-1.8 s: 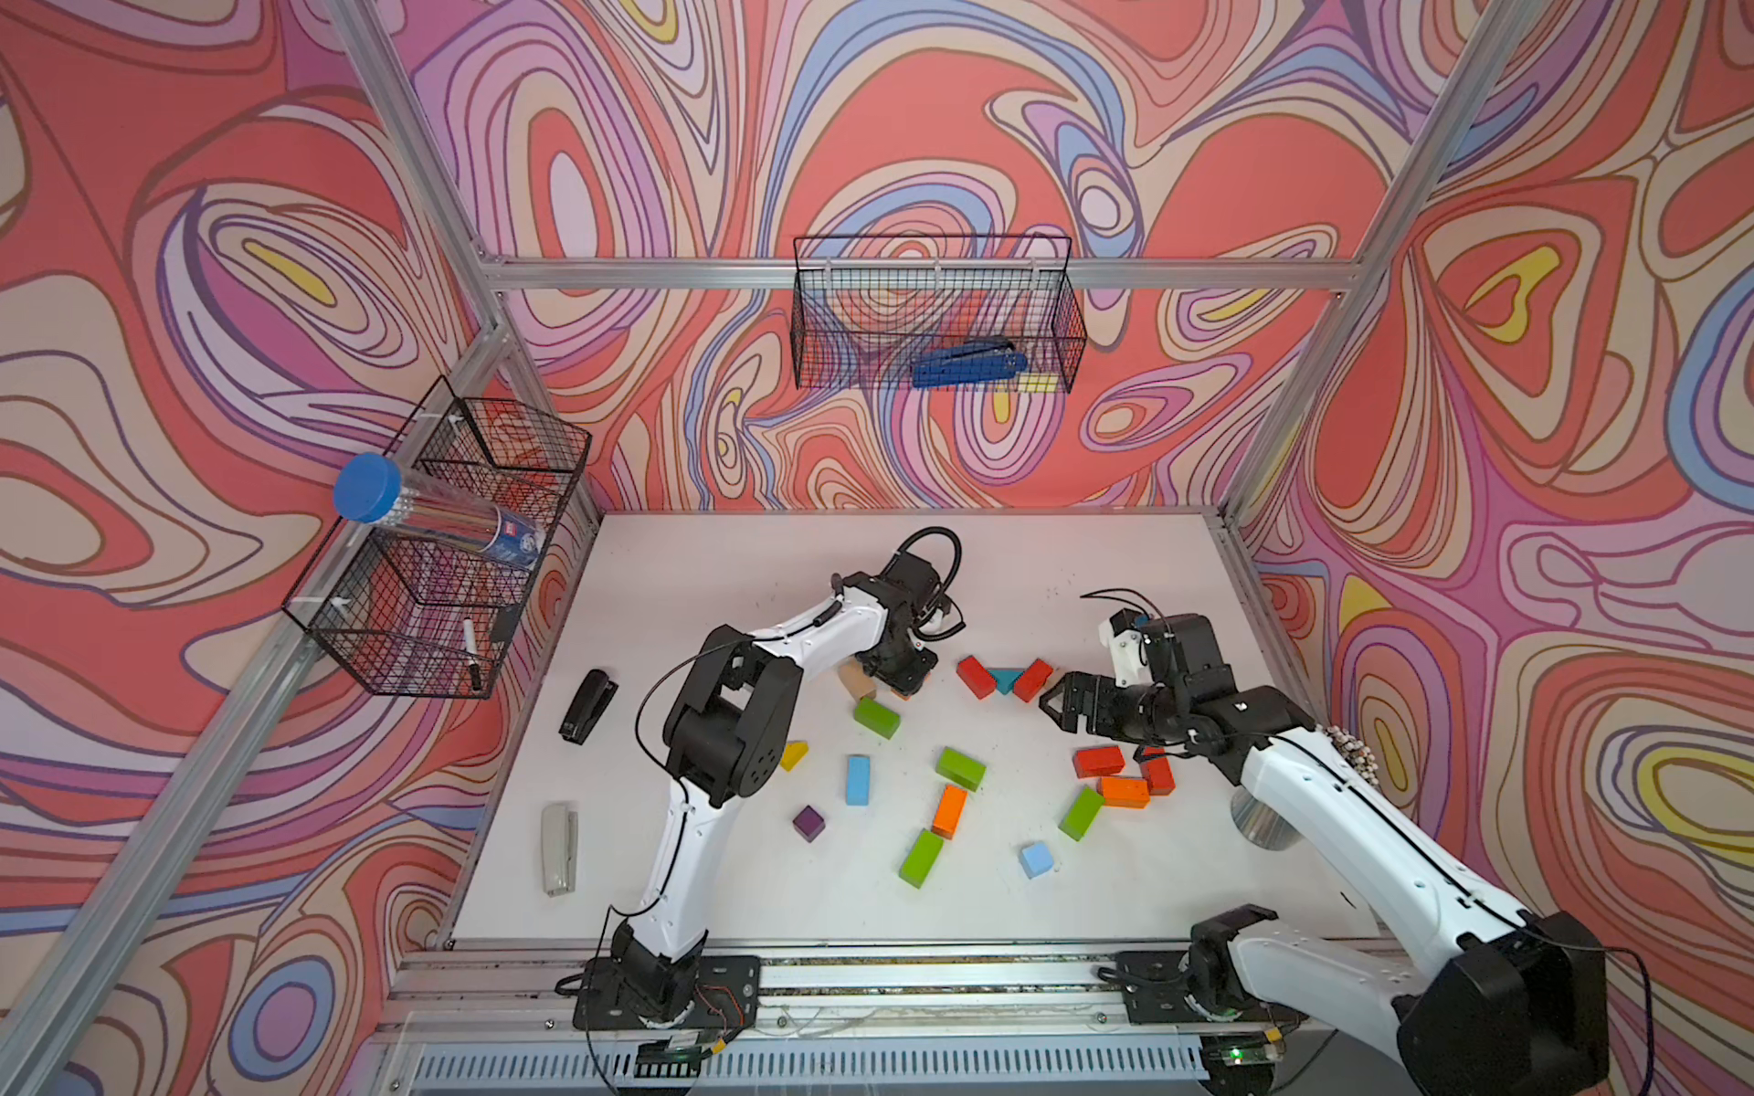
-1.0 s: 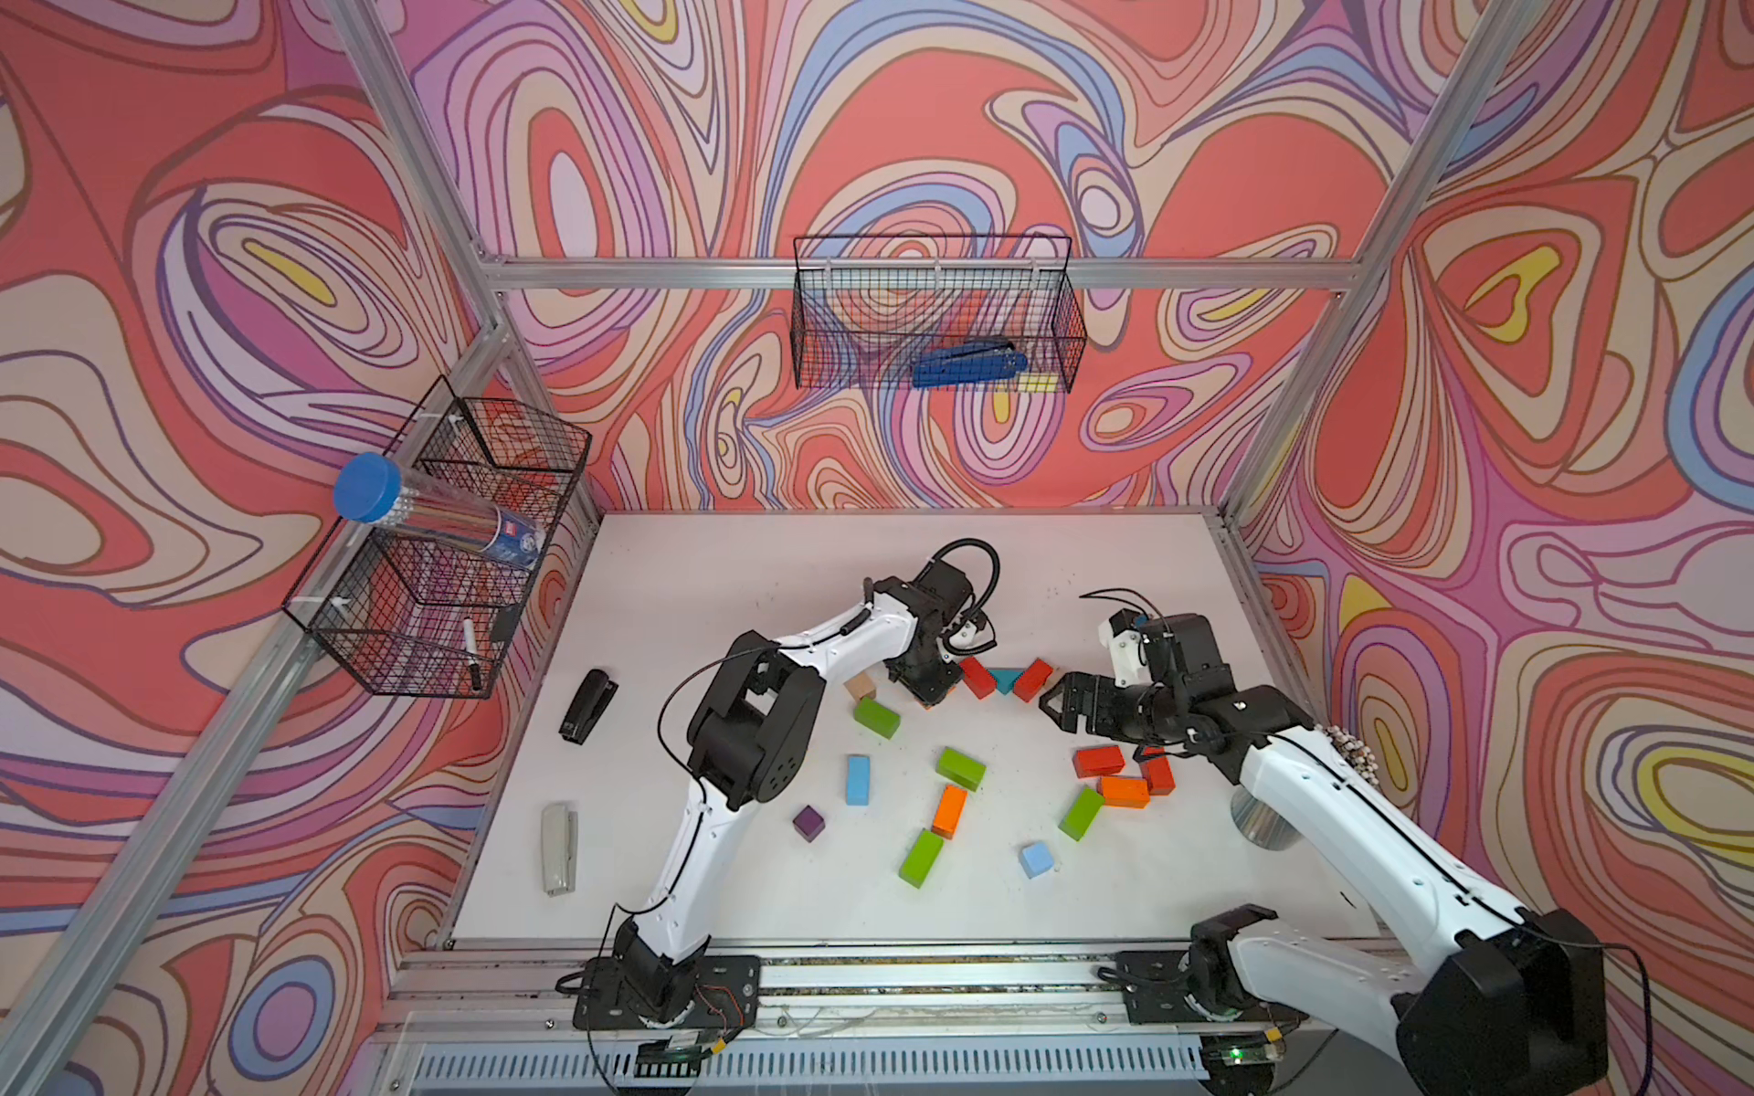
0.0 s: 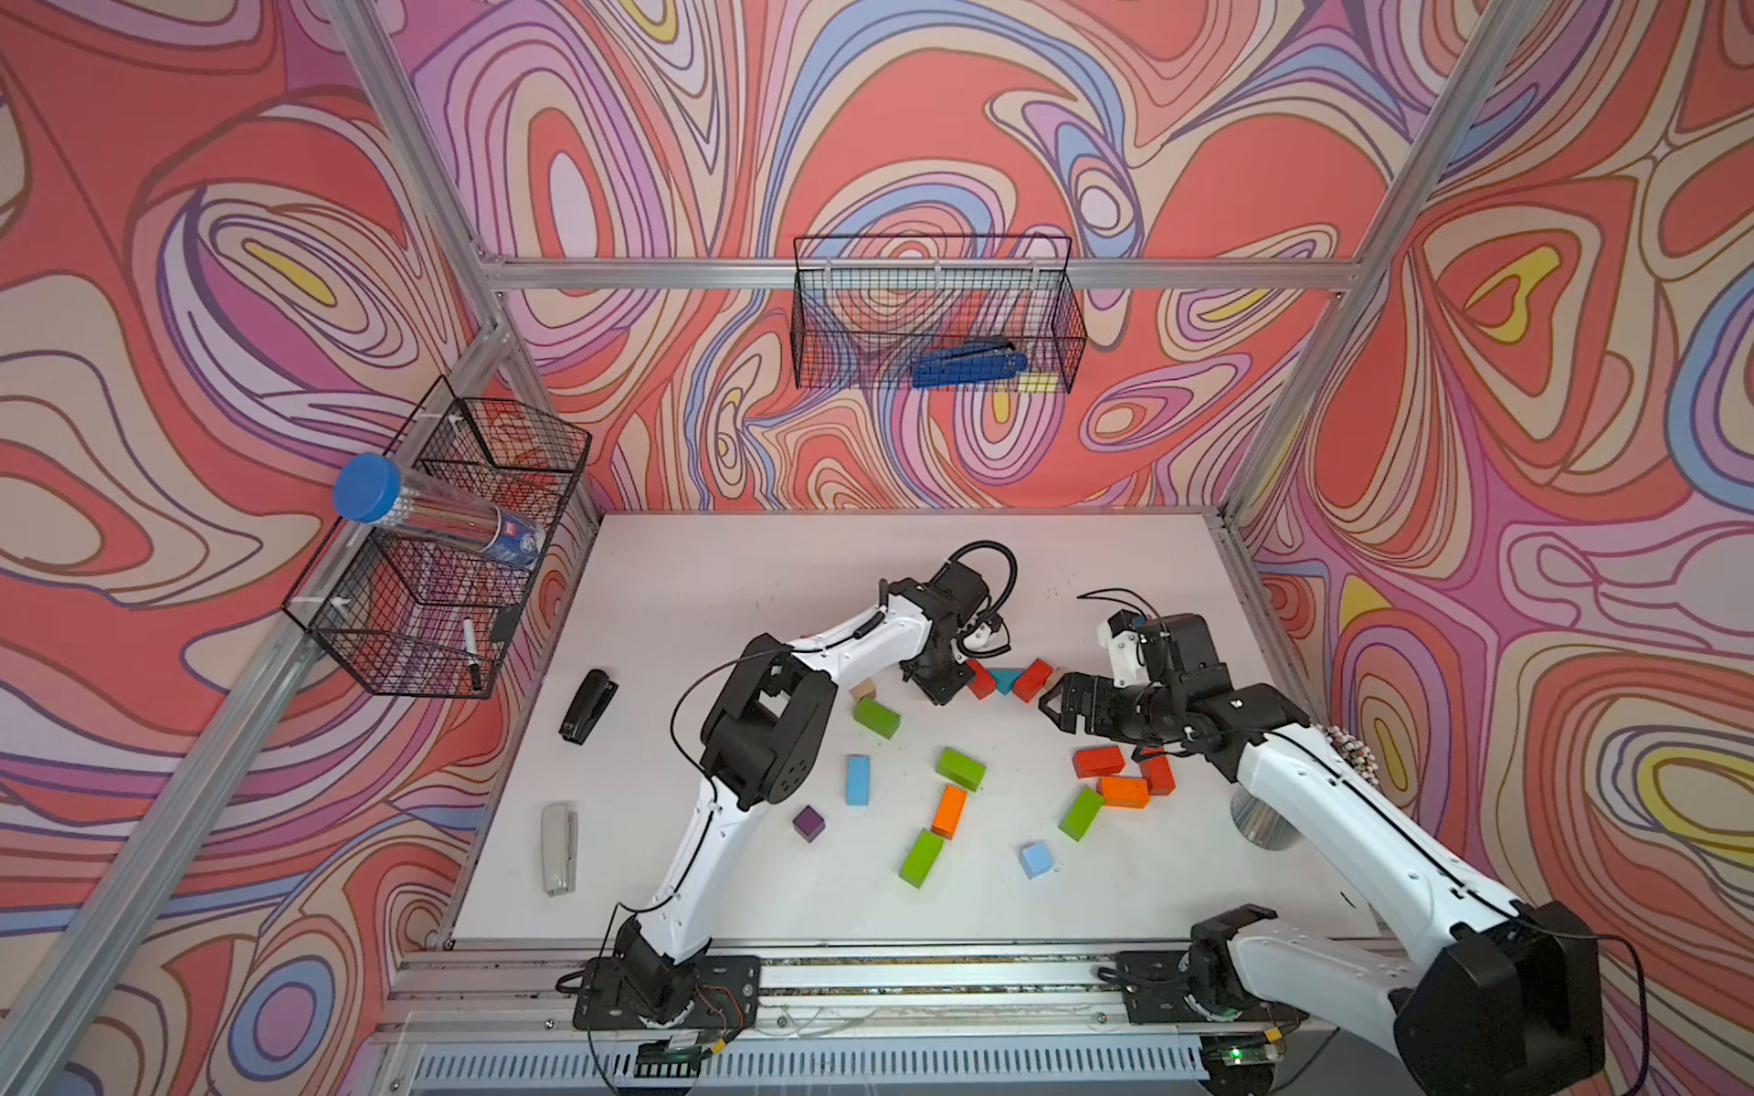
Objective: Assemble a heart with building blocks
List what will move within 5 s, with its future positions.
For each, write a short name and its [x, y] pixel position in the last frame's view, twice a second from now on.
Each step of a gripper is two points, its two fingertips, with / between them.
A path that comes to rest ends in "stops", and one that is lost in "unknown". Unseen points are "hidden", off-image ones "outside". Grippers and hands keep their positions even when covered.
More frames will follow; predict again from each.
green rectangular block: [959, 767] [959, 767] [959, 767] [959, 767] [959, 767] [959, 767] hidden hidden hidden [956, 710] [956, 710]
robot's left gripper: [938, 683]/[951, 697] [938, 682]/[952, 698] [918, 668]/[966, 709] [837, 626]/[897, 631] [791, 597]/[845, 589] stops
robot's right gripper: [1041, 704]/[1097, 715] [1041, 705]/[1097, 716] [1033, 704]/[1086, 715] [962, 739]/[1010, 727] [949, 764]/[991, 746] [952, 768]/[982, 754] [954, 754]/[971, 744] [948, 735]/[964, 725] [953, 723]/[970, 714] stops

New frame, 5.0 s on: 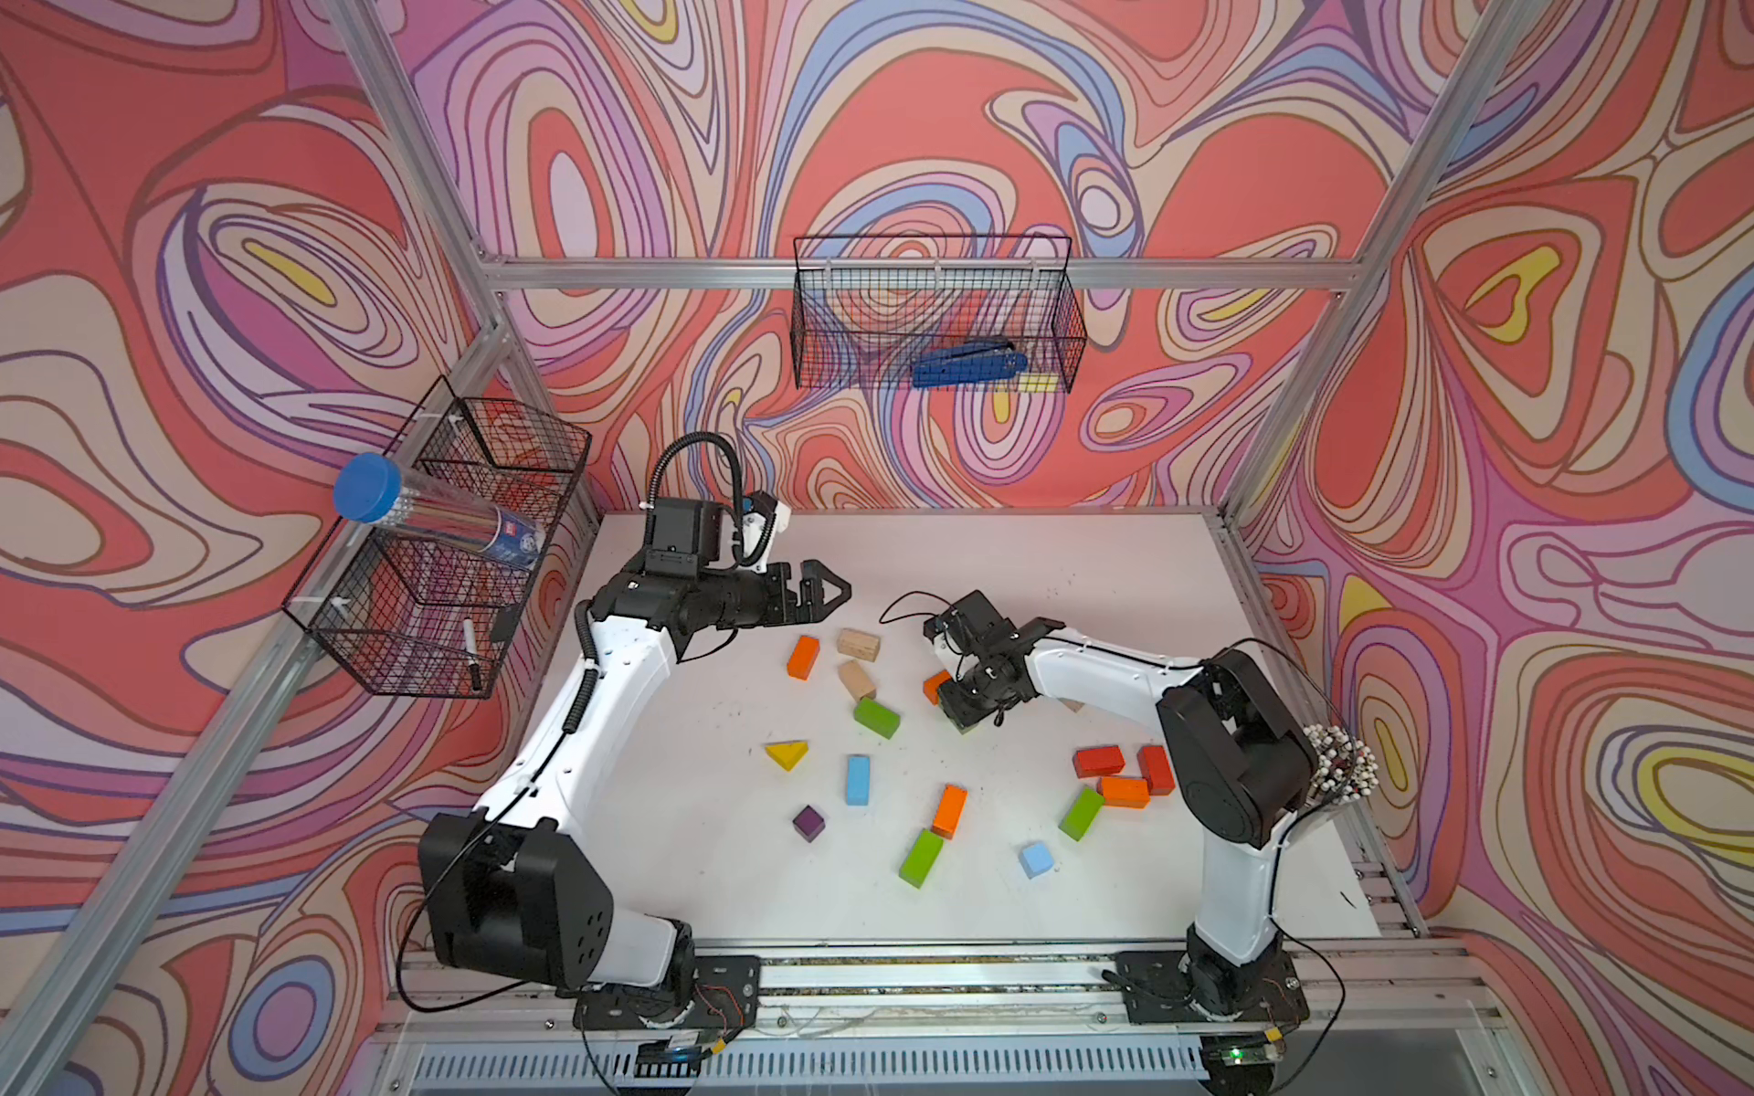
robot's left gripper: [799, 599]/[850, 592] [799, 599]/[850, 592] [802, 601]/[852, 593] [803, 601]/[853, 593] [803, 601]/[853, 593] [806, 602]/[856, 594] [847, 657]/[900, 652] [815, 651]/[873, 650] [830, 633]/[886, 644] [843, 645]/[884, 657] [864, 652]/[898, 666]
robot's right gripper: [948, 713]/[964, 703] [948, 713]/[963, 704] [948, 713]/[963, 704] [946, 713]/[962, 704] [943, 718]/[965, 704] [940, 724]/[972, 708] [984, 686]/[1035, 680] [996, 689]/[1049, 687] stops

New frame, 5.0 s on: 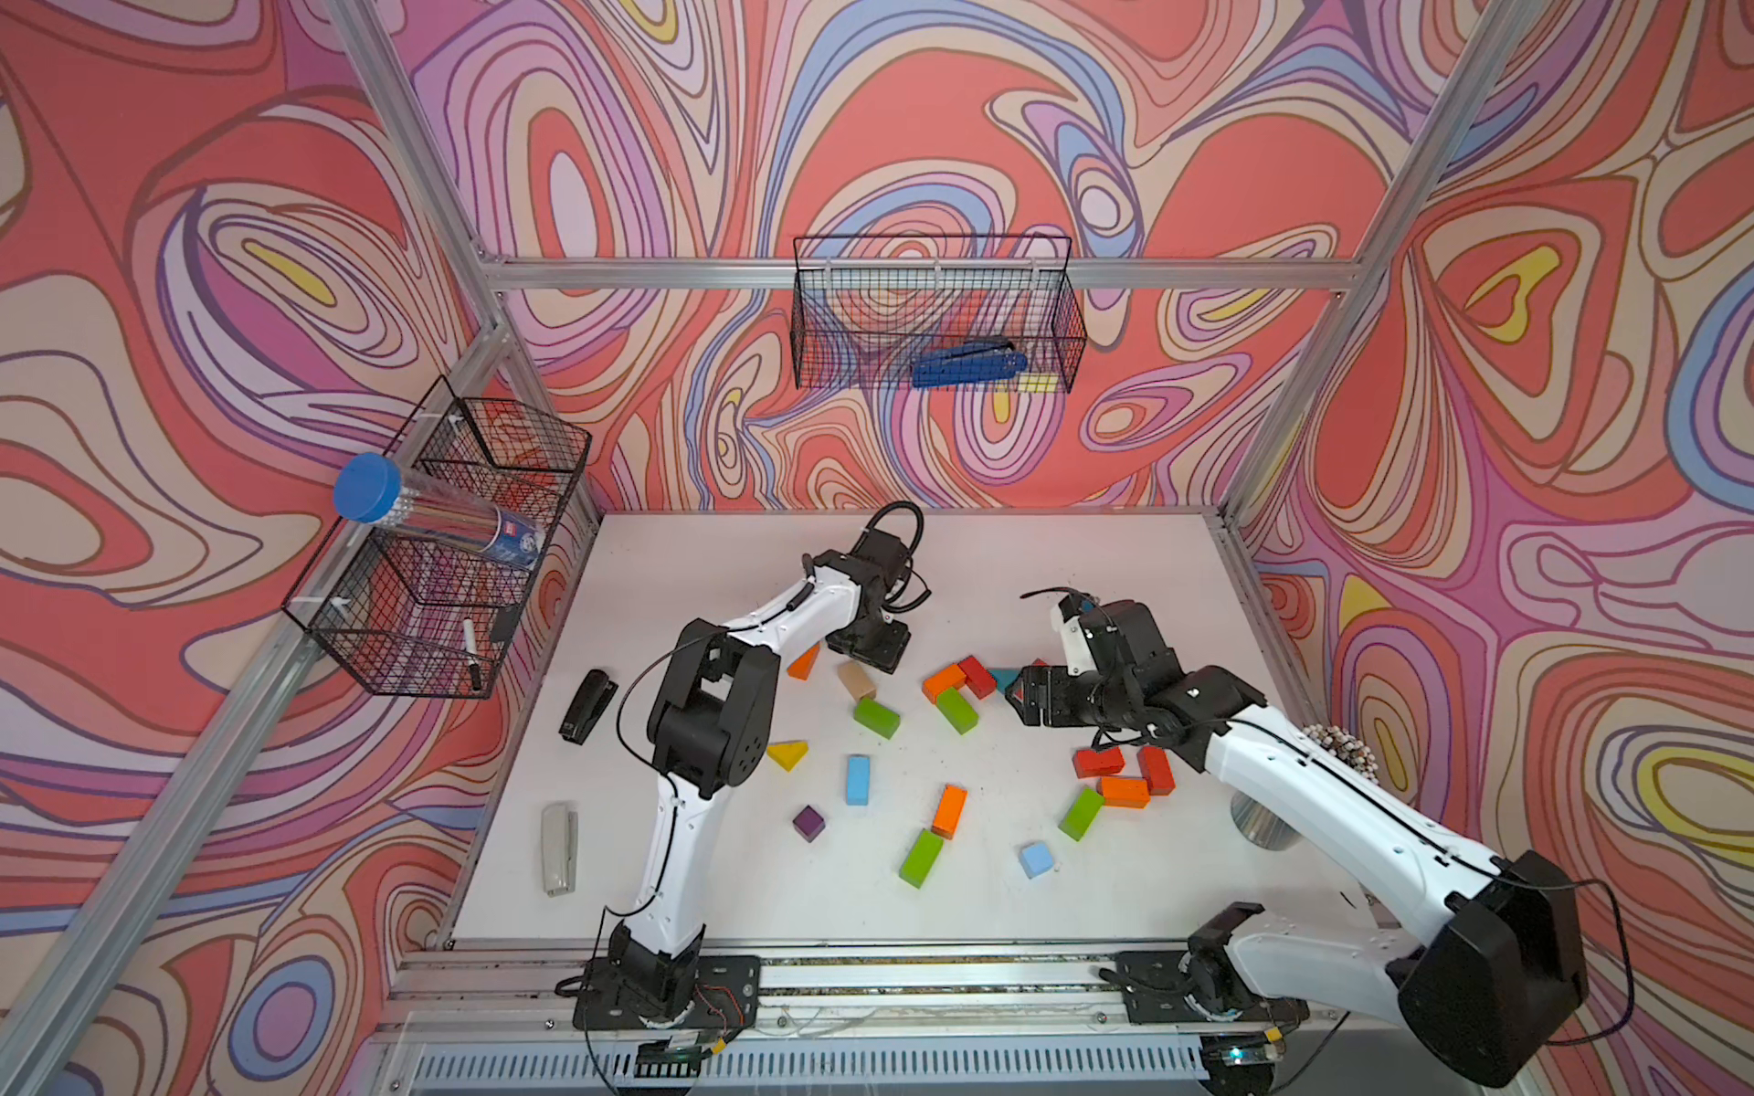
robot's left gripper: [864, 652]/[898, 666] [982, 708]/[1016, 736] [999, 741]/[1031, 767] [1002, 739]/[1045, 775] [971, 655]/[1027, 686] [870, 608]/[929, 621] [849, 613]/[909, 626] stops
robot's right gripper: [1008, 693]/[1061, 693] [1067, 713]/[1120, 729] [1106, 732]/[1158, 753] [1096, 726]/[1144, 740] [1053, 711]/[1094, 716] [1005, 750]/[1048, 748] [1009, 760]/[1048, 763] [1021, 745]/[1041, 750] [1040, 740]/[1058, 751] [1047, 716]/[1064, 729] [1048, 716]/[1065, 728]

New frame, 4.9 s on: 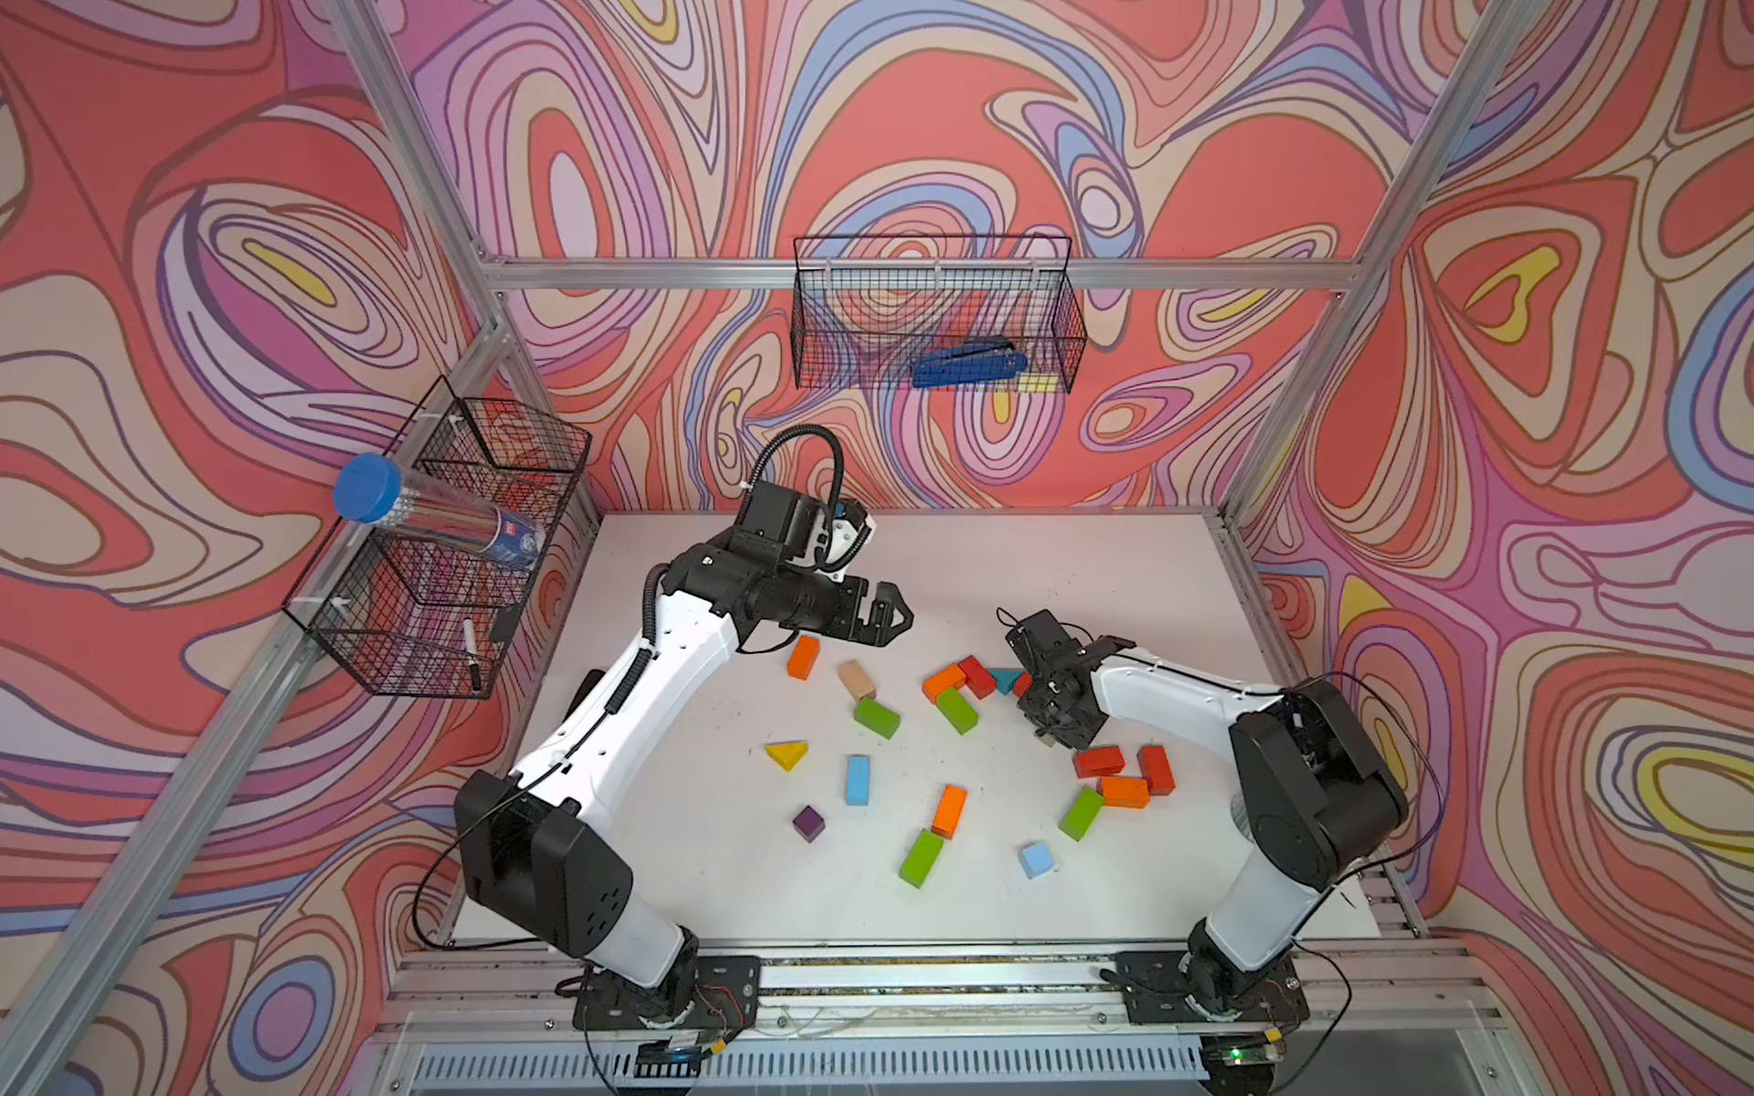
green rectangular block: [1080, 811] [1080, 811] [1080, 811] [1080, 811] [1080, 811] hidden hidden hidden hidden [984, 756] [984, 753]
robot's right gripper: [1047, 716]/[1064, 728] [1049, 715]/[1066, 727] [1048, 711]/[1068, 726] [1043, 713]/[1081, 738] [1055, 751]/[1103, 772] [1064, 807]/[1105, 824] [1012, 797]/[1033, 798] [976, 771]/[995, 763] [986, 784]/[1020, 775] [981, 776]/[1013, 767] [982, 771]/[1006, 764]

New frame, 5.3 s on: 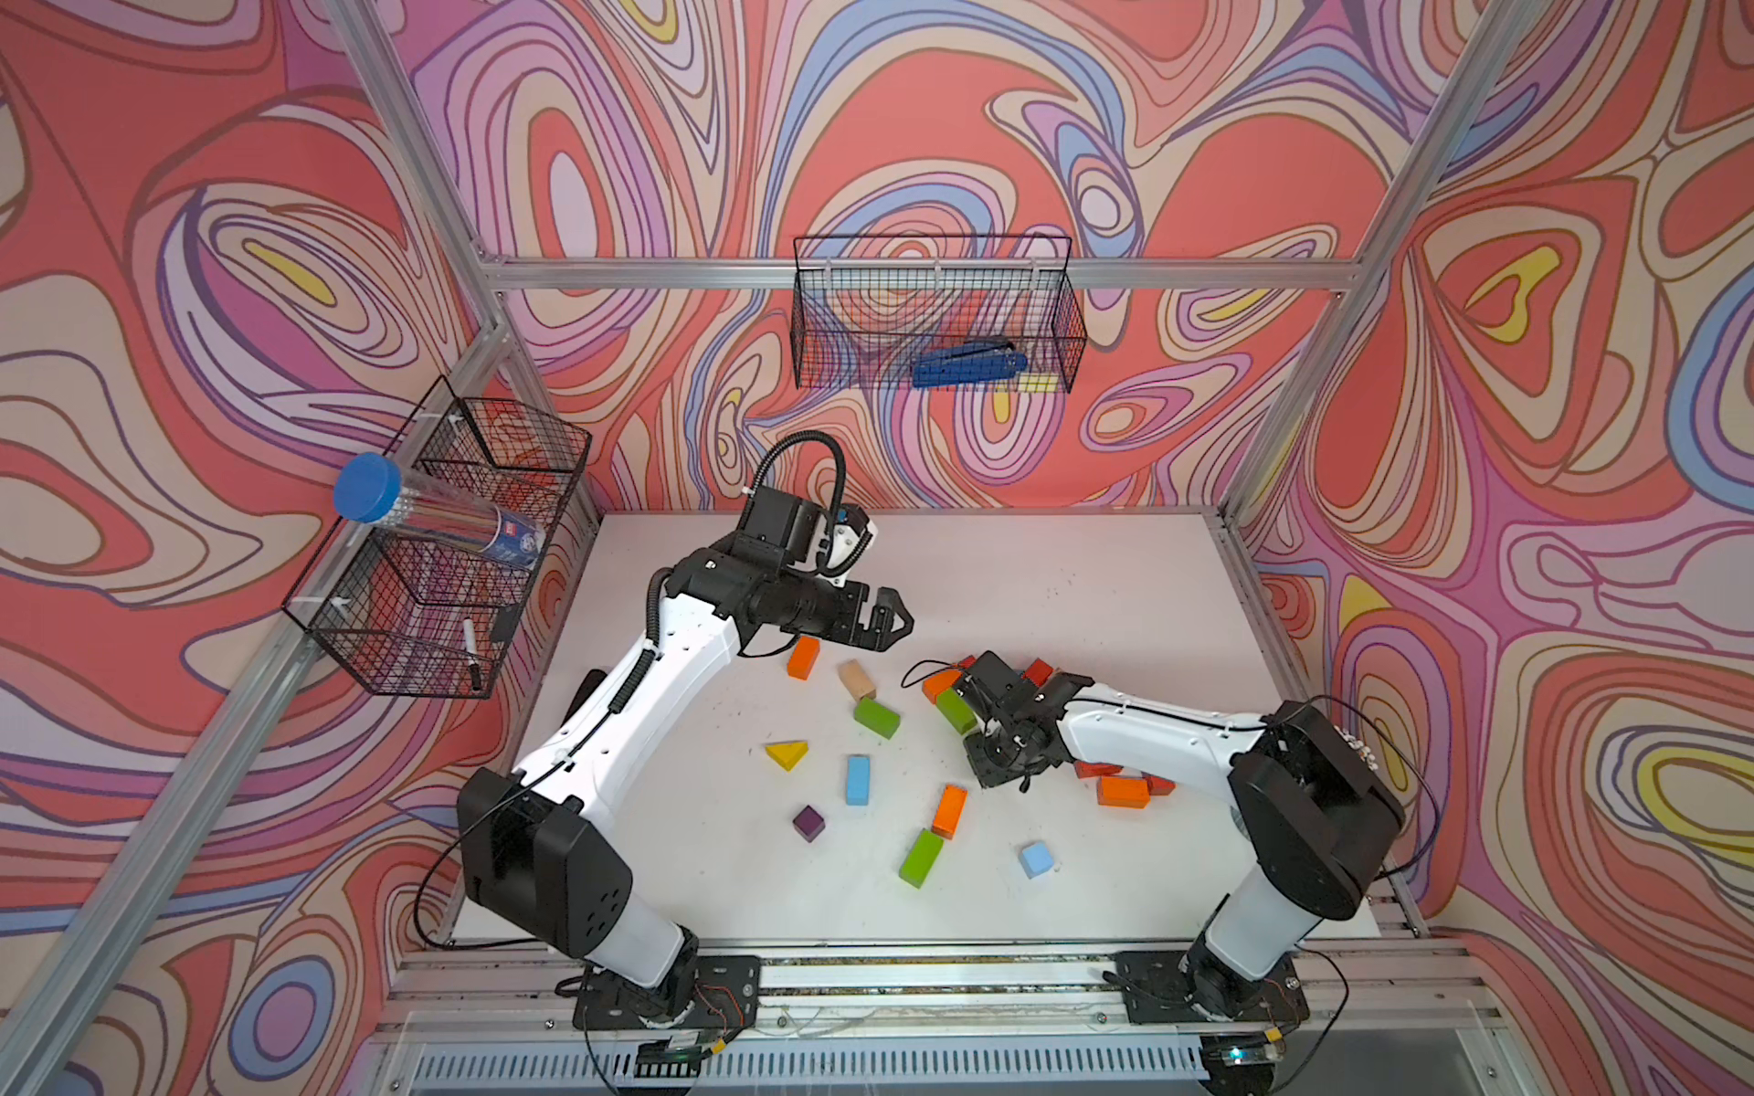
green rectangular block: [874, 715] [874, 715] [874, 715] [874, 715] [874, 715] [874, 715] [876, 715] [887, 715] [887, 714] [901, 720] [963, 733]
robot's left gripper: [852, 615]/[912, 626] [852, 615]/[912, 626] [852, 615]/[912, 626] [852, 615]/[912, 626] [853, 615]/[912, 626] [818, 675]/[883, 670] [845, 741]/[908, 728] [873, 707]/[911, 698] [876, 705]/[898, 702] [881, 713]/[901, 718] [969, 709]/[987, 721]
robot's right gripper: [982, 767]/[1002, 760] [986, 761]/[1004, 751] [984, 757]/[1001, 746] [983, 758]/[1008, 743] [988, 758]/[1013, 743] [962, 735]/[1011, 722] [980, 766]/[1041, 752] [985, 766]/[1045, 752] [987, 766]/[1047, 752] [1009, 761]/[1069, 746] [1063, 773]/[1126, 755]

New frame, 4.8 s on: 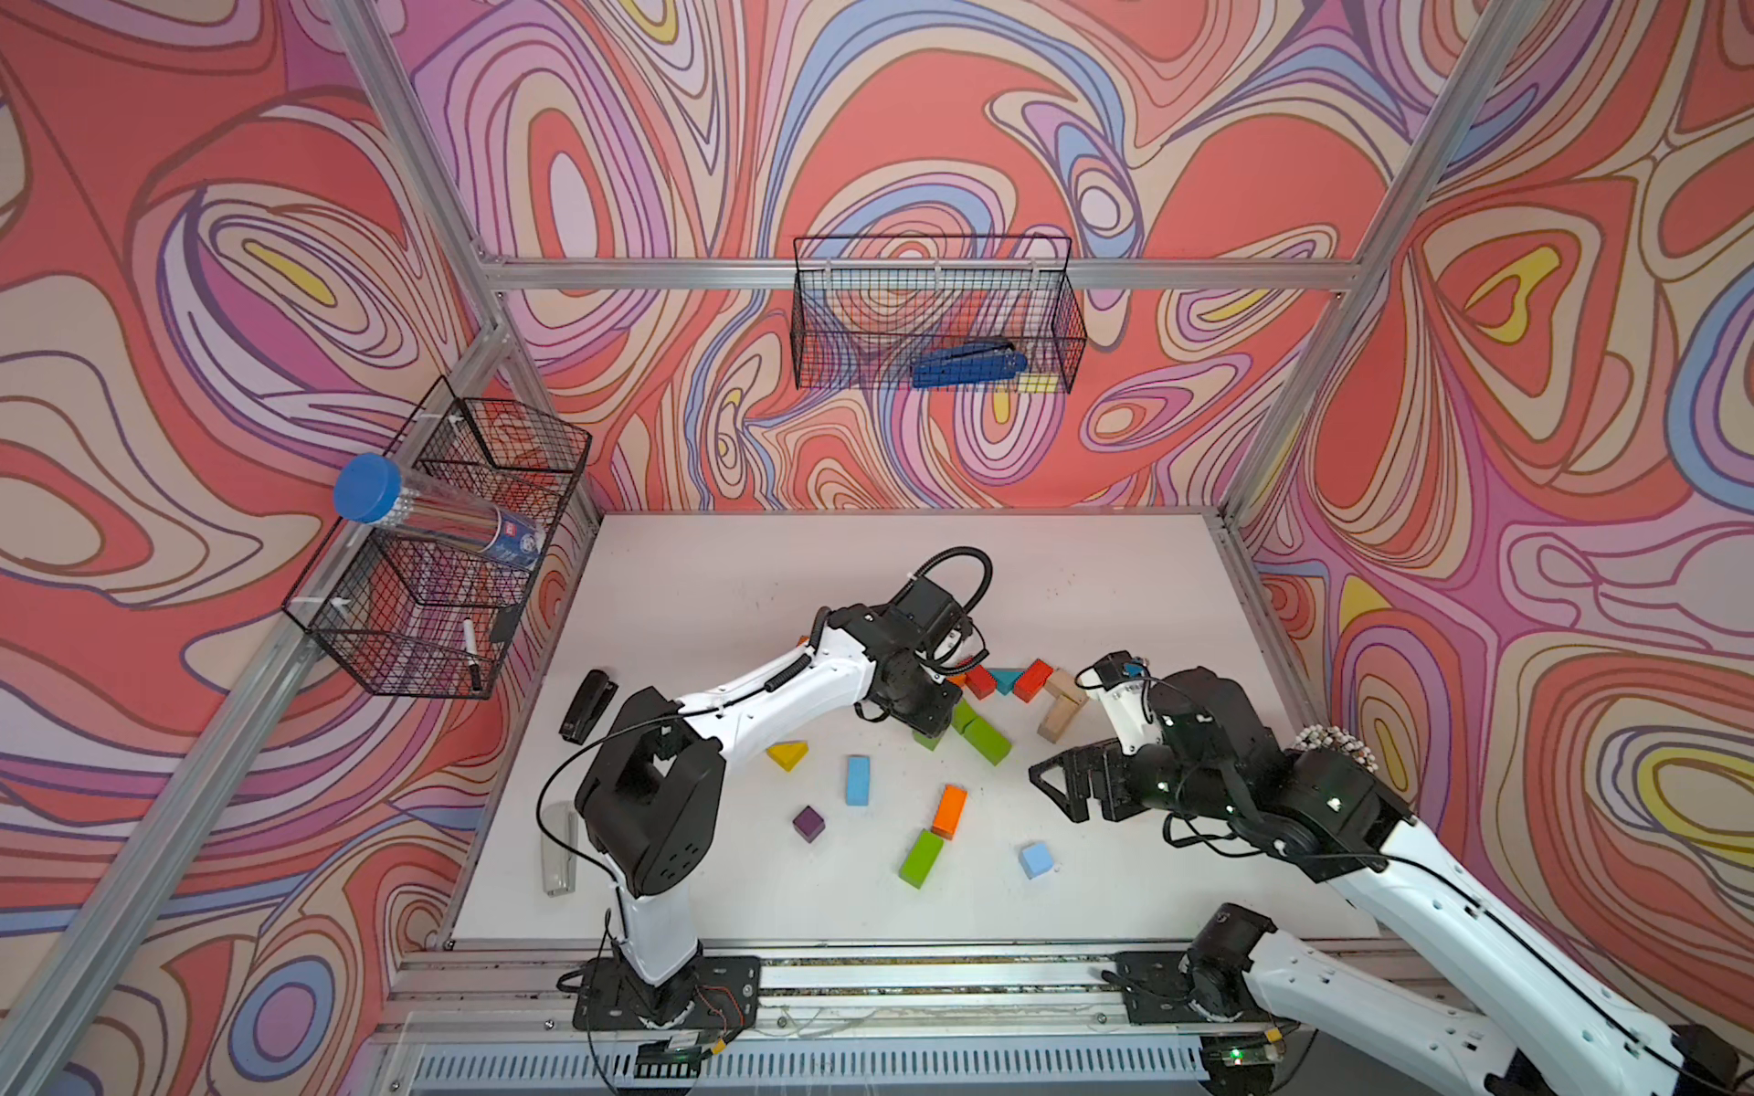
green rectangular block: [929, 732] [1014, 734] [1030, 745] [1030, 745] [1030, 745] [1030, 745] [1030, 745] [1030, 745] [1030, 745] hidden hidden
robot's left gripper: [930, 714]/[949, 724] [1017, 725]/[1033, 739] [1031, 736]/[1047, 752] [1030, 736]/[1045, 751] [1030, 737]/[1046, 753] [1024, 719]/[1060, 749] [922, 622]/[981, 640] [891, 639]/[949, 653] stops
robot's right gripper: [1033, 773]/[1093, 756] [1089, 784]/[1156, 766] [1091, 785]/[1160, 767] [1090, 785]/[1159, 767] [1089, 785]/[1158, 767] [1080, 788]/[1144, 773] [1038, 811]/[1091, 812] [1021, 846]/[1061, 845] [1022, 852]/[1043, 847] [991, 812]/[1010, 803] [991, 795]/[1021, 781]

